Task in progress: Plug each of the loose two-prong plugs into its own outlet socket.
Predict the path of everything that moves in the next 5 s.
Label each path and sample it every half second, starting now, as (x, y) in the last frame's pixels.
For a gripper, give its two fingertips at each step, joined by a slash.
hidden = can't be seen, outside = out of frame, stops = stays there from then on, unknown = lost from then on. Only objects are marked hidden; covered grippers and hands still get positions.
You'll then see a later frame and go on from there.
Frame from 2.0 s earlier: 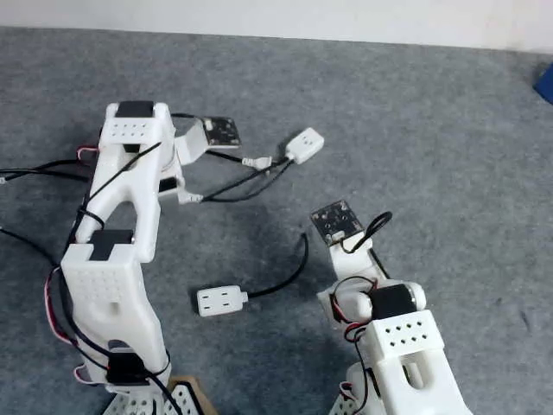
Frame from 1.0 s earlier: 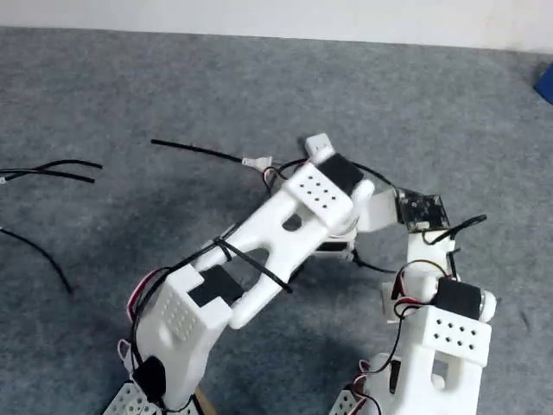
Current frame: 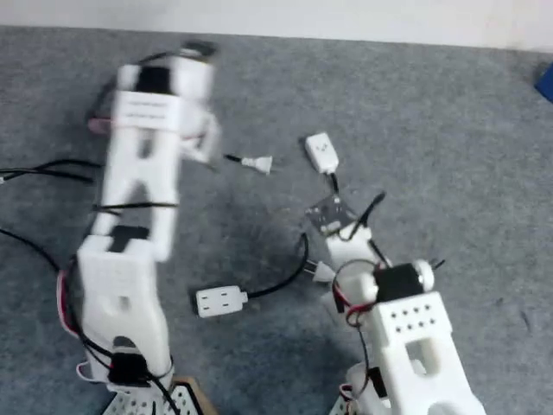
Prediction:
white two-prong plug with black cord: (327, 274) hidden hidden hidden hidden hidden (302, 275) hidden hidden hidden hidden
left gripper: (214, 169)/(195, 163) (159, 214)/(134, 203) (103, 238)/(81, 227) (84, 248)/(65, 236) (86, 251)/(67, 239) (99, 215)/(81, 205) (119, 156)/(104, 149) (153, 194)/(141, 187) (187, 232)/(179, 225) (213, 266)/(208, 259) (206, 277)/(201, 270)
right gripper: (333, 318)/(359, 298) (326, 312)/(348, 285) (320, 301)/(341, 275) (322, 295)/(335, 268) (326, 288)/(332, 267) (316, 283)/(321, 267) (298, 282)/(304, 267) (274, 285)/(281, 271) (251, 289)/(258, 275) (232, 296)/(239, 283) (232, 313)/(240, 300)

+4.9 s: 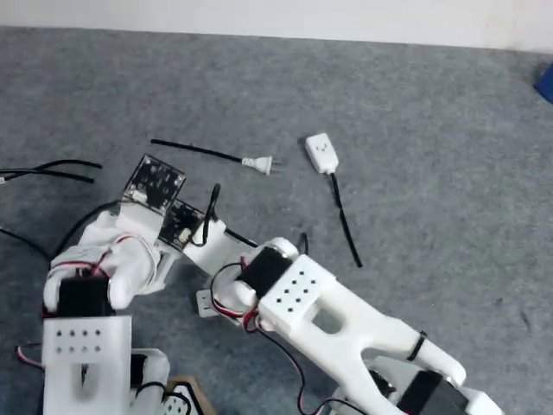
white two-prong plug with black cord: hidden hidden hidden hidden hidden (246, 298) (259, 308) (273, 318) (281, 324) (281, 325) hidden
left gripper: (206, 277)/(201, 269) (206, 280)/(200, 272) (213, 267)/(208, 262) (220, 253)/(215, 251) (222, 253)/(217, 250) (224, 255)/(219, 251) (223, 255)/(218, 251) (202, 241)/(196, 242) (180, 231)/(174, 235) (169, 230)/(164, 234) (165, 233)/(160, 237)
right gripper: (232, 313)/(239, 300) (235, 311)/(243, 298) (237, 307)/(244, 294) (238, 302)/(246, 289) (240, 302)/(248, 289) (241, 304)/(249, 291) (256, 314)/(262, 301) (270, 325)/(275, 311) (278, 331)/(282, 318) (278, 336)/(282, 322) (277, 328)/(281, 315)

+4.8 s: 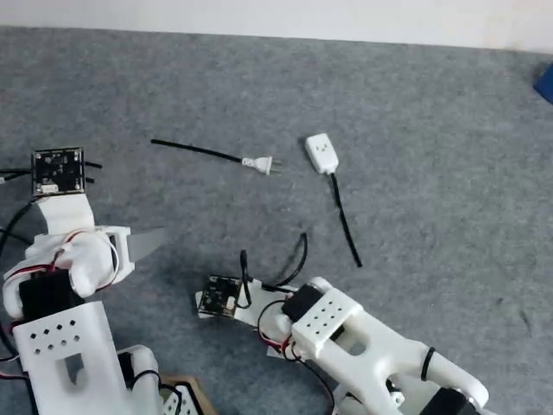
white two-prong plug with black cord: hidden hidden hidden hidden hidden hidden hidden hidden (244, 317) (231, 308) (218, 298)
left gripper: (166, 230)/(161, 234) (164, 237)/(160, 241) (165, 242)/(161, 246) (191, 251)/(185, 251) (218, 268)/(213, 265) (218, 271)/(213, 267) (203, 265)/(198, 263) (171, 243)/(166, 244) (135, 212)/(131, 218) (131, 218)/(127, 223) (128, 225)/(124, 228)
right gripper: (278, 341)/(282, 327) (276, 310)/(281, 296) (267, 287)/(273, 274) (244, 296)/(250, 283) (242, 299)/(249, 286) (243, 302)/(250, 289) (245, 311)/(251, 298) (245, 318)/(250, 305) (243, 323)/(247, 310) (229, 315)/(233, 301) (216, 306)/(219, 292)

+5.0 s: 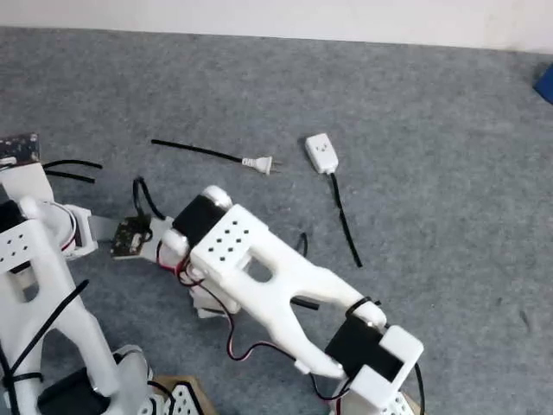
white two-prong plug with black cord: (218, 298) (220, 294) (223, 290) (217, 298) (217, 297) (220, 293) (213, 297) (206, 301) (200, 304) (189, 300) (175, 292)
white outlet socket with curved black cord: (220, 302) (220, 302) (220, 302) (220, 302) (220, 302) (220, 302) (214, 305) (208, 308) (202, 311) (192, 306) (177, 298)
left gripper: (128, 225)/(124, 228) (118, 225)/(113, 228) (107, 225)/(103, 228) (107, 225)/(103, 228) (107, 225)/(103, 228) (107, 225)/(103, 228) (107, 225)/(103, 228) (107, 225)/(103, 228) (107, 225)/(103, 228) (105, 223)/(101, 227) (102, 221)/(98, 225)
right gripper: (216, 306)/(219, 292) (219, 301)/(222, 287) (221, 297)/(225, 283) (215, 305)/(219, 291) (215, 303)/(219, 290) (219, 300)/(222, 286) (212, 304)/(215, 290) (205, 308)/(208, 294) (198, 311)/(201, 297) (188, 307)/(191, 293) (174, 299)/(177, 285)

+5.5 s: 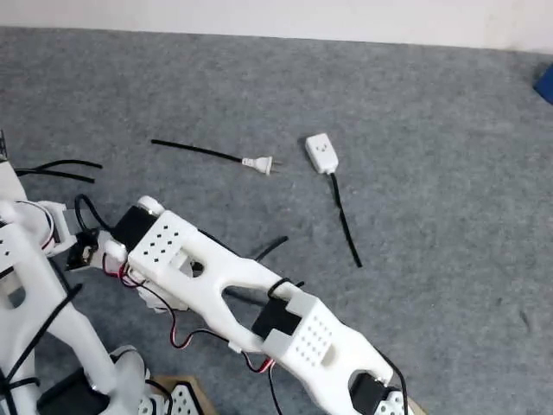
white two-prong plug with black cord: (171, 290) (181, 275) (176, 281) (180, 295) (185, 314) (190, 332) stops
white outlet socket with curved black cord: (176, 297) (175, 290) (173, 295) (174, 299) (177, 305) (179, 311) stops
left gripper: (105, 216)/(100, 220) (120, 220)/(115, 223) (117, 220)/(112, 223) (95, 220)/(90, 224) (65, 222)/(60, 226) (46, 226)/(40, 231) (88, 234)/(81, 236) (148, 258)/(138, 255) (175, 304)/(163, 297) (187, 329)/(170, 314) (169, 336)/(154, 316)
right gripper: (169, 297)/(173, 283) (223, 258)/(230, 233) (265, 276)/(275, 250) (273, 275)/(283, 249) (268, 265)/(278, 242) (253, 270)/(261, 247) (247, 292)/(252, 269) (303, 286)/(311, 265) (324, 308)/(335, 288) (325, 303)/(338, 287) (325, 303)/(338, 287)

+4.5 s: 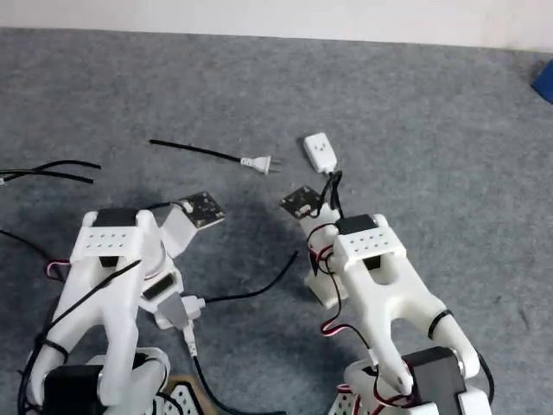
white two-prong plug with black cord: (188, 335) (188, 335) (188, 334) (185, 324) (174, 299) (174, 299) (174, 297) (172, 282) (171, 268) (173, 269) (173, 273)
white outlet socket with curved black cord: (178, 311) (178, 311) (178, 310) (177, 300) (174, 274) (174, 274) (174, 272) (176, 256) (178, 242) (180, 244) (181, 248)
left gripper: (187, 329)/(170, 314) (169, 336)/(154, 316) (163, 337)/(149, 314) (157, 318)/(146, 294) (124, 272)/(105, 260) (141, 281)/(132, 261) (152, 285)/(150, 259) (150, 265)/(149, 244) (145, 248)/(142, 233) (155, 250)/(149, 236) (174, 255)/(170, 237)

